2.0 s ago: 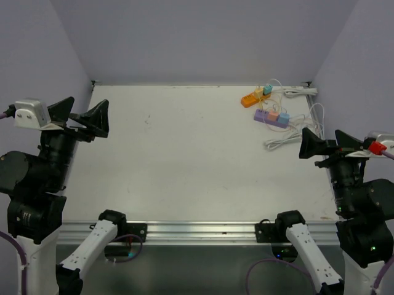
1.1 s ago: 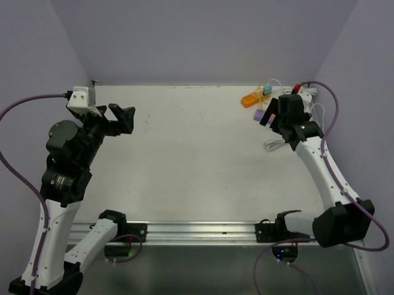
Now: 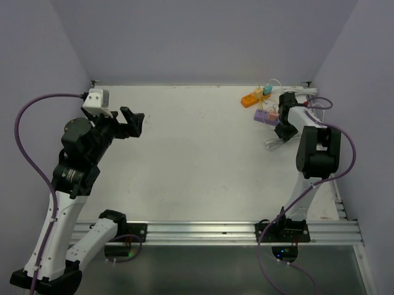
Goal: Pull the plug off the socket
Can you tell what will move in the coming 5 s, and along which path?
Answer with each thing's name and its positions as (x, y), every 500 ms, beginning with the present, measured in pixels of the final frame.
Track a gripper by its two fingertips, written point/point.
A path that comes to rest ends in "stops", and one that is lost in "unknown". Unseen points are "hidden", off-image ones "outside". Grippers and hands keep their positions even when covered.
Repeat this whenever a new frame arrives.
purple power strip: (271, 119) (268, 120) (259, 124) (232, 132) (201, 143) (191, 157) (198, 160) (203, 160) stops
pink plug: (273, 116) (271, 117) (261, 120) (232, 126) (201, 139) (189, 153) (198, 158) (204, 157) stops
blue plug: hidden (281, 122) (266, 129) hidden hidden (198, 162) (209, 159) (215, 155) stops
white cord bundle of purple strip: (283, 141) (280, 147) (265, 157) (238, 169) (211, 186) (216, 194) (234, 182) (240, 173) stops
robot's left gripper: (118, 112)/(143, 114) (118, 112)/(142, 114) (119, 112)/(143, 114) (120, 114)/(144, 115) (123, 120)/(147, 121) (135, 127)/(156, 127) (154, 138)/(172, 139) (170, 142)/(187, 150) (180, 142)/(196, 154) (184, 144)/(199, 157) (188, 146)/(203, 158)
robot's right gripper: (282, 139)/(285, 142) (281, 144)/(282, 145) (266, 157)/(267, 158) (235, 168)/(236, 168) (204, 184)/(206, 183) (214, 197)/(215, 196) (236, 180)/(238, 180) (237, 168)/(242, 167) (230, 157)/(238, 156) (229, 153)/(238, 153) (230, 155)/(235, 154)

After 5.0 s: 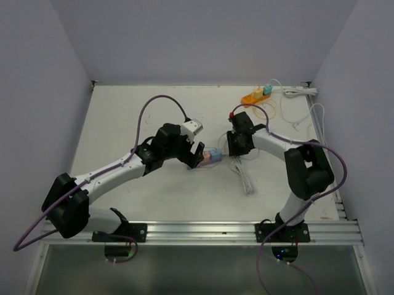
robot's left gripper: (188, 146)/(203, 158) (194, 147)/(207, 159) (202, 147)/(210, 156) (202, 149)/(208, 157) (203, 152)/(207, 158) (203, 153)/(208, 158) (203, 153)/(208, 158) (204, 153)/(208, 159) (204, 153)/(208, 158) (205, 151)/(209, 157) (209, 142)/(213, 147)
robot's right gripper: (230, 155)/(235, 154) (232, 155)/(233, 155) (230, 155)/(232, 155) (229, 155)/(231, 155) (228, 156)/(230, 156) (222, 149)/(228, 148) (217, 150)/(223, 149) (217, 149)/(218, 148) stops

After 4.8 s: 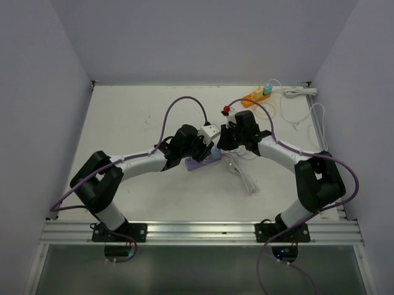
pink plug: hidden (209, 146) (213, 166) (216, 178) hidden hidden hidden (218, 173) stops
robot's left gripper: (207, 148)/(211, 153) (208, 145)/(212, 149) (208, 162)/(212, 166) (221, 174)/(225, 178) (228, 172)/(236, 181) (225, 164)/(241, 178) (200, 147)/(219, 157) (185, 151)/(200, 164) (187, 152)/(199, 164) (188, 158)/(197, 167) (191, 158)/(199, 167)
robot's right gripper: (218, 147)/(218, 146) (218, 146)/(218, 146) (218, 147)/(221, 147) (226, 147)/(232, 146) (236, 147)/(243, 146) (240, 145)/(247, 144) (238, 146)/(249, 145) (232, 151)/(247, 148) (229, 151)/(243, 148) (226, 151)/(239, 148) (218, 156)/(232, 152)

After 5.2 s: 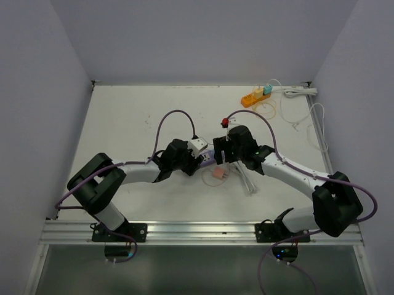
robot's left gripper: (191, 158)/(199, 167) (192, 158)/(200, 167) (193, 158)/(201, 166) (195, 157)/(202, 165) (196, 157)/(203, 165) (195, 156)/(203, 164) (191, 156)/(200, 163) (190, 157)/(199, 163) (181, 153)/(196, 160) (160, 136)/(182, 141) (131, 136)/(155, 139)
robot's right gripper: (215, 156)/(230, 151) (213, 156)/(228, 151) (213, 154)/(223, 151) (215, 152)/(223, 150) (213, 146)/(222, 143) (223, 142)/(232, 140) (237, 155)/(247, 154) (240, 167)/(249, 165) (229, 172)/(238, 170) (224, 176)/(237, 174) (238, 165)/(252, 162)

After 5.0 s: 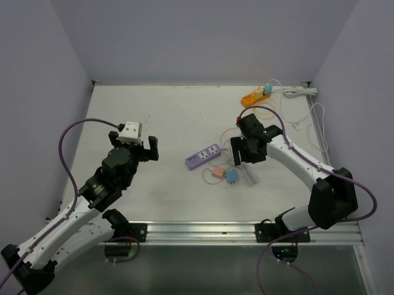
purple power strip: (203, 157) (203, 157) (188, 152) (146, 141) (120, 135) stops
pink plug: (218, 173) (218, 173) (207, 169) (173, 160) (151, 154) stops
blue plug: (231, 176) (231, 176) (218, 176) (181, 169) (158, 165) stops
white cord bundle of purple strip: (243, 168) (242, 168) (221, 162) (182, 149) (157, 141) stops
robot's left gripper: (132, 135)/(156, 139) (128, 138)/(153, 141) (128, 138)/(153, 141) (120, 138)/(146, 139) (118, 138)/(144, 138) (120, 138)/(145, 139) (120, 138)/(146, 139) (122, 139)/(147, 140) (123, 139)/(148, 140) stops
robot's right gripper: (237, 164)/(251, 162) (239, 174)/(249, 172) (221, 166)/(223, 166) (177, 148)/(179, 148) (155, 147)/(160, 147) (164, 130)/(179, 127) (221, 100)/(239, 102) (229, 104)/(244, 108) (231, 100)/(246, 105) (240, 99)/(254, 107) (243, 99)/(252, 105)

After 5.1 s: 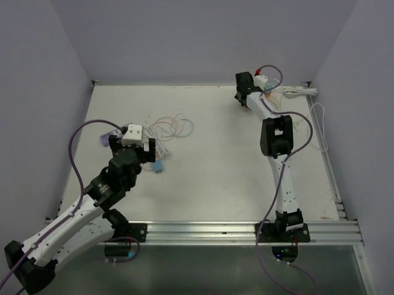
orange power strip: (255, 99) (254, 109) (239, 137) (229, 157) (228, 161) stops
teal plug: (268, 89) (266, 97) hidden hidden hidden hidden hidden hidden (236, 147) stops
white cord bundle of orange strip: (300, 92) (295, 92) (273, 107) (258, 120) (256, 124) (256, 124) (256, 124) (256, 124) (256, 124) hidden hidden
robot's left gripper: (126, 140)/(150, 142) (125, 139)/(150, 141) (126, 139)/(151, 141) (126, 139)/(151, 142) (127, 139)/(152, 142) (128, 139)/(152, 142) (128, 140)/(153, 143) (129, 140)/(153, 143) (134, 140)/(158, 145) (164, 143)/(184, 151) (201, 152)/(217, 162)
robot's right gripper: (243, 99)/(252, 105) (241, 113)/(251, 118) (225, 149)/(236, 151) (215, 168)/(227, 170) (213, 172)/(233, 176) (208, 179)/(229, 183) (198, 179)/(217, 185) (187, 178)/(204, 184) (182, 147)/(199, 148) (239, 141)/(255, 145) (238, 147)/(252, 151)

